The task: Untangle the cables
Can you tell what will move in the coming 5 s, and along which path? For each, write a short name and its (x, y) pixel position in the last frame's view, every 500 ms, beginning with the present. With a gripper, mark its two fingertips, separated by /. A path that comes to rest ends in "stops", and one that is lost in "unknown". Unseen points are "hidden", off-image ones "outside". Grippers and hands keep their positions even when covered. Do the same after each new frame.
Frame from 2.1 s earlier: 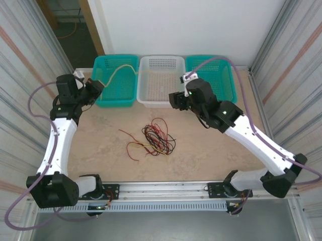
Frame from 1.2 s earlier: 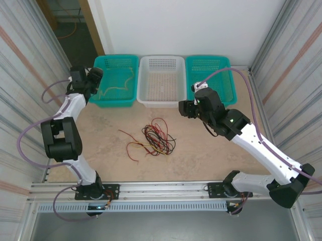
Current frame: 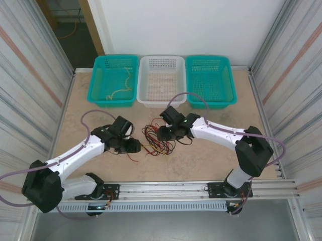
yellow cable: (151, 148) (151, 148) (151, 145) (151, 137) (150, 128) (150, 118) (154, 117) (159, 119) (162, 117) (160, 103) (148, 92)
black cable: (157, 139) (158, 140) (159, 139) (160, 136) (159, 133) (158, 130) (159, 128) (160, 125) (162, 124) (166, 128) (165, 129)
black cable: (159, 141) (162, 142) (162, 141) (162, 138) (161, 135) (160, 133) (161, 130) (162, 127) (164, 126) (171, 131) (171, 133)
black cable: (160, 143) (162, 144) (163, 142) (163, 140) (162, 137) (161, 135) (162, 132) (163, 128) (165, 127) (169, 133) (168, 134)
red cable: (140, 140) (140, 140) (140, 139) (140, 138) (141, 135) (142, 133) (140, 131) (137, 130) (134, 129) stops
red cable: (141, 147) (141, 147) (140, 146) (142, 143) (146, 139) (149, 134) (150, 132) (150, 129) (150, 130) (149, 147) (149, 150)
red cable: (158, 132) (158, 133) (159, 134) (159, 134) (159, 133) (159, 132) (159, 130) (159, 128) (158, 127) (153, 135) (152, 136)
robot's left gripper: (131, 150)/(139, 149) (124, 145)/(132, 142) (124, 142)/(131, 138) (132, 130)/(139, 123) (140, 119)/(144, 113) (139, 123)/(143, 115) (143, 120)/(144, 117) (146, 111)/(146, 111) (155, 103)/(155, 103) (153, 91)/(154, 90) (135, 80)/(136, 80)
robot's right gripper: (160, 137)/(168, 136) (150, 146)/(156, 143) (155, 146)/(155, 146) (159, 126)/(160, 126) (160, 121)/(160, 121) (160, 116)/(161, 116) (157, 117)/(158, 117) (164, 111)/(173, 109) (160, 118)/(169, 117) (165, 130)/(172, 131) (168, 132)/(175, 133)

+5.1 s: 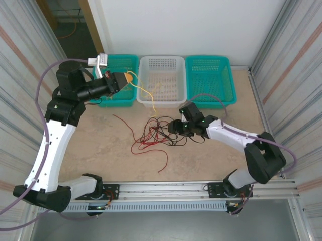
yellow cable: (145, 90) (131, 80) (121, 71) (123, 77) (127, 84) stops
red cable: (134, 132) (134, 132) (134, 132) (134, 132) (134, 132) (134, 132) (134, 132) (135, 132) (139, 132) (141, 132) (142, 131)
red cable: (152, 136) (152, 136) (152, 136) (152, 136) (152, 136) (152, 136) (152, 136) (153, 138) (154, 140) stops
robot's left gripper: (131, 78)/(132, 78) (113, 60)/(113, 60) (105, 54)/(105, 54) (105, 65)/(112, 60) (103, 65)/(110, 61) (130, 113)/(137, 112) (131, 138)/(138, 136) (132, 136)/(138, 134) (137, 134)/(145, 133) (144, 121)/(151, 124) (151, 114)/(157, 118)
robot's right gripper: (169, 129)/(178, 130) (180, 112)/(194, 114) (181, 114)/(193, 115) (181, 114)/(193, 115) (180, 114)/(191, 115) (169, 125)/(181, 124) (152, 134)/(160, 134) (153, 133)/(154, 133) (153, 120)/(154, 120) (155, 112)/(156, 112) (158, 111)/(158, 111)

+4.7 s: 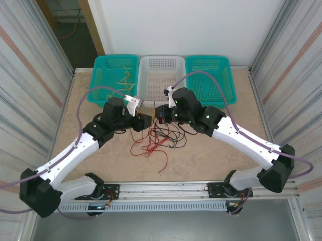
black cable: (162, 128) (163, 127) (163, 126) (159, 109) (154, 96) (147, 87) (141, 80) (145, 76) (150, 78) (172, 81) (194, 84)
red cable: (141, 132) (142, 131) (143, 131) (150, 124) (155, 119) stops
robot's left gripper: (148, 117)/(154, 119) (149, 113)/(157, 118) (153, 118)/(159, 122) (157, 108)/(157, 108) (155, 85)/(155, 85) (149, 71)/(149, 71) (139, 61)/(139, 61) (142, 61)/(142, 61) (145, 61)/(145, 61) (142, 59)/(143, 59) (136, 99)/(149, 97)
robot's right gripper: (156, 112)/(156, 112) (159, 109)/(159, 109) (159, 107)/(160, 107) (160, 104)/(167, 103) (158, 111)/(168, 109) (155, 127)/(164, 126) (158, 119)/(168, 116) (154, 106)/(165, 99) (151, 107)/(159, 102) (156, 105)/(156, 105) (187, 71)/(188, 71)

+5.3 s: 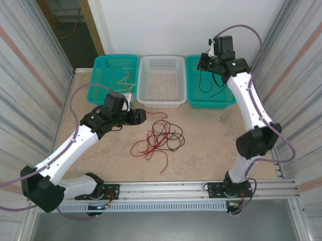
black cable: (169, 136) (169, 136) (169, 136) (169, 136) (167, 129) (162, 114) (158, 104) (161, 102) (167, 100) (180, 94) (201, 81)
robot's left gripper: (135, 115)/(145, 115) (143, 120)/(152, 121) (151, 122)/(160, 124) (156, 132)/(162, 134) (161, 132)/(161, 132) (158, 110)/(158, 110) (151, 99)/(152, 99) (157, 99)/(157, 99) (157, 96)/(158, 96) (146, 90)/(158, 96) (139, 104)/(150, 106)
robot's right gripper: (202, 62)/(202, 62) (203, 66)/(206, 67) (198, 75)/(206, 77) (184, 102)/(193, 102) (181, 105)/(189, 106) (164, 116)/(172, 117) (172, 109)/(183, 108) (167, 101)/(177, 96) (169, 94)/(170, 94) (182, 82)/(182, 82) (208, 66)/(209, 66)

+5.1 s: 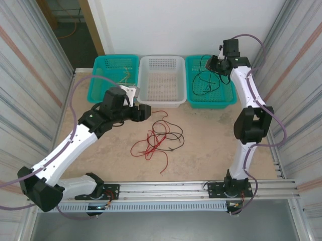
black cable: (205, 78) (202, 86) stops
red cable: (156, 115) (156, 115) (159, 116) (163, 116) (164, 102) (161, 89) (157, 79) (158, 77) (161, 81) (165, 85) (166, 85)
red cable: (154, 144) (154, 144) (154, 144) (155, 143) (160, 140) (162, 139) stops
robot's left gripper: (139, 108)/(150, 109) (148, 122)/(158, 122) (161, 123)/(168, 123) (167, 123)/(167, 123) (162, 102)/(162, 102) (159, 89)/(159, 89) (154, 77)/(154, 77) (155, 67)/(156, 67) (158, 63)/(163, 62) (153, 79)/(160, 79) (143, 129)/(148, 130)
robot's right gripper: (208, 66)/(213, 68) (205, 76)/(213, 79) (187, 100)/(197, 101) (183, 106)/(193, 107) (167, 111)/(176, 112) (162, 124)/(168, 125) (160, 135)/(167, 135) (177, 121)/(185, 123) (183, 122)/(192, 125) (182, 123)/(191, 126) (172, 123)/(180, 125)

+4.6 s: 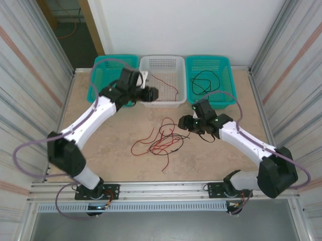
red cable: (149, 150) (149, 150) (149, 150) (149, 150) (150, 139) (147, 117) (145, 98) (149, 87) (152, 76) (156, 74) (162, 85)
robot's left gripper: (150, 93)/(157, 94) (143, 134)/(149, 135) (141, 138)/(149, 139) (152, 128)/(156, 128) (153, 116)/(153, 116) (151, 75)/(152, 75) (152, 53)/(152, 53) (152, 38)/(153, 38) (156, 40)/(157, 40) (146, 16)/(147, 16) (149, 57)/(159, 54)
robot's right gripper: (180, 124)/(189, 127) (172, 124)/(180, 125) (170, 124)/(178, 126) (171, 124)/(179, 126) (164, 122)/(173, 122) (152, 109)/(162, 107) (154, 121)/(163, 121) (172, 124)/(181, 126) (185, 119)/(195, 121) stops

